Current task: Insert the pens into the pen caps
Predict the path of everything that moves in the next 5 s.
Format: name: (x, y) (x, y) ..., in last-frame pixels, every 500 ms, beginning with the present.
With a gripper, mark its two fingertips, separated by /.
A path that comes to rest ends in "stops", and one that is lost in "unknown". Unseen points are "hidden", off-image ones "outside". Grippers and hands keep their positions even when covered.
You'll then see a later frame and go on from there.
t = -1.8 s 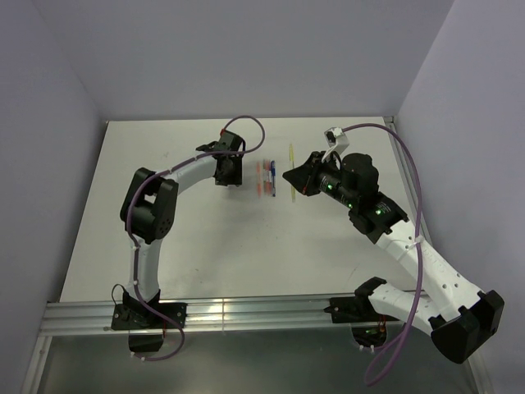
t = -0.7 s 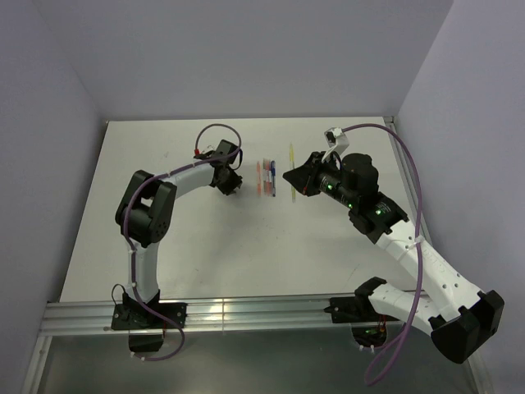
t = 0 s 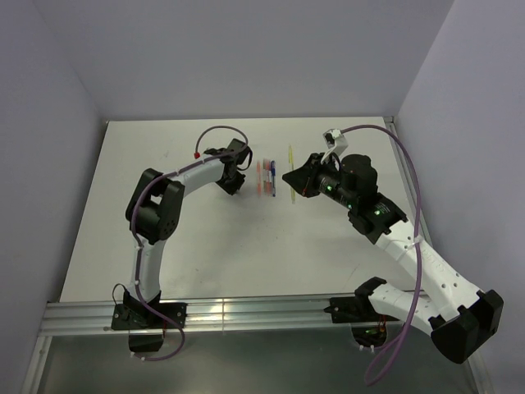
robot's left gripper: (233, 192)/(236, 189) (226, 196)/(235, 187) (214, 166)/(233, 166) (228, 182)/(242, 191) (231, 191)/(242, 200) (232, 186)/(242, 194) (232, 189)/(240, 195) (234, 193)/(239, 197) stops

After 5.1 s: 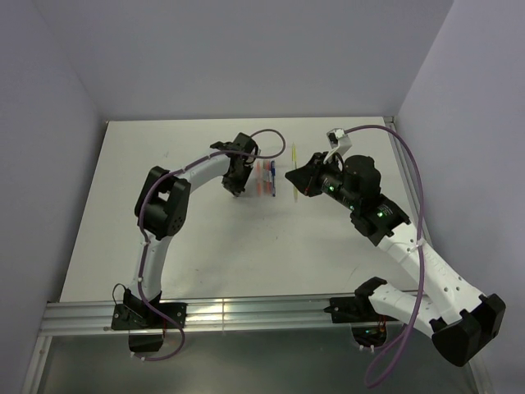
yellow pen: (294, 172) (294, 172) (284, 172) (268, 172) (265, 175) (263, 176) (262, 176) (262, 176) (264, 175) (266, 174) (271, 173)
clear pen cap: (238, 192) (258, 158) (258, 140) (245, 134) (249, 137) (253, 140) (252, 140) (251, 140) (255, 142) (258, 144) (266, 143)
robot's left gripper: (236, 195)/(238, 196) (254, 186)/(256, 186) (249, 120)/(249, 119) (244, 132)/(244, 132) (246, 133)/(246, 134) (252, 138)/(252, 138) (252, 138)/(252, 138) (251, 138)/(251, 138) (253, 140)/(253, 140) (257, 143)/(257, 143) (265, 142)/(265, 143)
robot's right gripper: (288, 173)/(289, 173) (288, 174)/(289, 173) (278, 173)/(280, 172) (260, 175)/(261, 175) (255, 179)/(256, 179) (255, 180)/(256, 179) (254, 181)/(255, 181) (254, 181)/(254, 181) (255, 180)/(256, 180) (257, 177)/(258, 177) (262, 176)/(263, 175)

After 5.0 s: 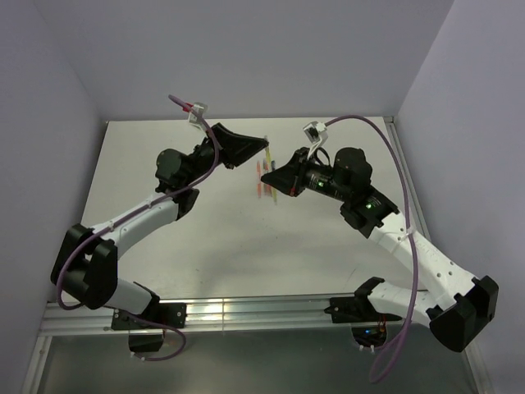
yellow pen: (272, 172) (275, 177) (277, 180) (277, 179) (279, 179) (279, 183) (279, 186) (280, 189) (291, 169) (294, 161) (271, 186)
clear pen cap: (267, 143) (271, 148) (272, 151) (274, 153) (276, 153) (278, 158) (277, 161) (277, 165) (293, 143) (298, 134) (268, 161)
robot's left gripper: (267, 142)/(267, 142) (271, 147)/(271, 148) (273, 150)/(273, 151) (274, 153)/(275, 153) (276, 153)/(277, 153) (279, 158)/(280, 159) (277, 162)/(278, 163) (278, 166)/(279, 168) (288, 195)/(288, 195) (279, 211)/(282, 215) (240, 136)/(250, 147)
robot's right gripper: (262, 176)/(263, 175) (266, 180)/(267, 180) (269, 182)/(270, 182) (269, 182)/(270, 181) (270, 181)/(271, 181) (270, 186)/(271, 185) (270, 189)/(271, 188) (272, 192)/(273, 192) (282, 176)/(283, 175) (285, 162)/(286, 162) (264, 188)/(265, 187)

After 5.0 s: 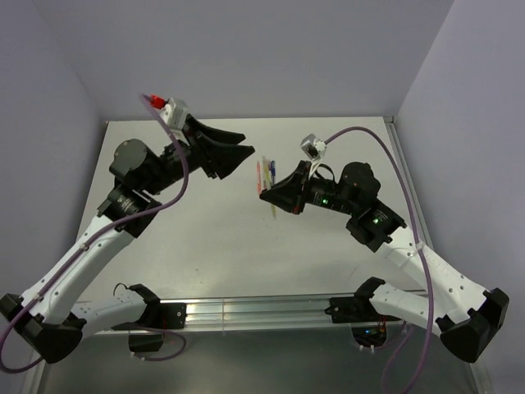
robot's left gripper: (243, 135)/(252, 146) (259, 151)/(263, 164) (265, 156)/(266, 168) (268, 165)/(269, 171) (269, 168)/(269, 171) (269, 170)/(270, 171) (272, 163)/(273, 165) (274, 162)/(275, 163) (275, 160)/(276, 161) (275, 162)/(276, 164) (277, 164)/(278, 166)
robot's right gripper: (262, 192)/(262, 191) (257, 204)/(258, 203) (257, 204)/(258, 203) (258, 201)/(258, 200) (258, 199)/(258, 198) (258, 199)/(258, 197) (261, 193)/(262, 192) (264, 190)/(265, 189) (266, 189)/(267, 188) (263, 192)/(263, 191) (265, 194)/(265, 193)

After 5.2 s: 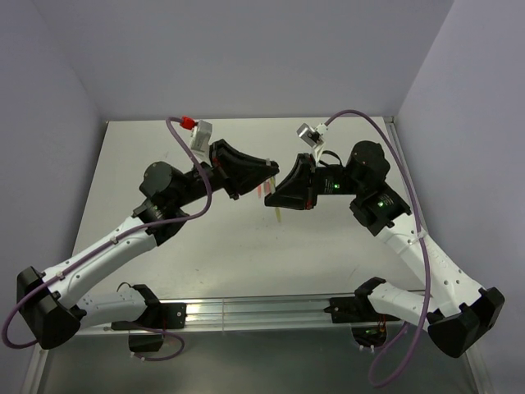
yellow pen: (274, 191) (276, 188) (281, 184) (284, 184) (283, 186) (280, 192) (278, 184) (277, 171) (267, 184) (264, 187) (263, 187)
clear pen cap: (269, 166) (270, 162) (275, 158) (279, 159) (278, 161) (274, 167) (272, 157) (272, 144) (259, 159) (255, 162) (254, 162)
robot's left gripper: (278, 168)/(279, 170) (278, 173)/(278, 175) (284, 160)/(285, 162) (285, 160)/(287, 160) (283, 165)/(285, 166) (279, 172)/(280, 174) (275, 169)/(277, 173) (259, 165)/(265, 175) (248, 147)/(254, 159) (255, 152)/(256, 167) (261, 157)/(261, 165)
robot's right gripper: (265, 197)/(265, 196) (268, 201)/(267, 199) (273, 187)/(274, 187) (277, 186)/(279, 185) (276, 192)/(277, 191) (270, 198)/(271, 197) (269, 194)/(270, 193) (268, 175)/(268, 174) (255, 194)/(256, 192) stops

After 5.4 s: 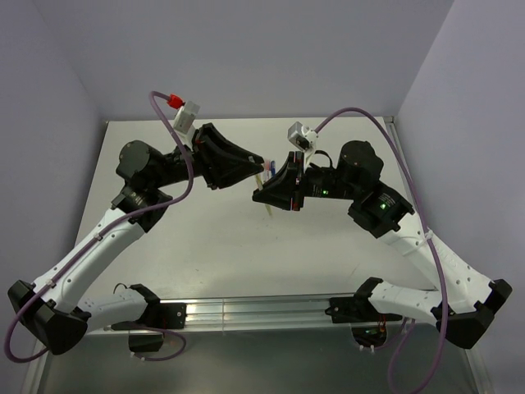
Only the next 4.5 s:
robot's left gripper: (262, 158)/(262, 165) (263, 160)/(263, 162) (263, 160)/(263, 162) (263, 158)/(263, 160) (267, 160)/(267, 161) (268, 161)/(268, 162) (265, 165)/(265, 166) (266, 169)/(266, 171) (269, 173)/(268, 175) (267, 166)/(267, 168)

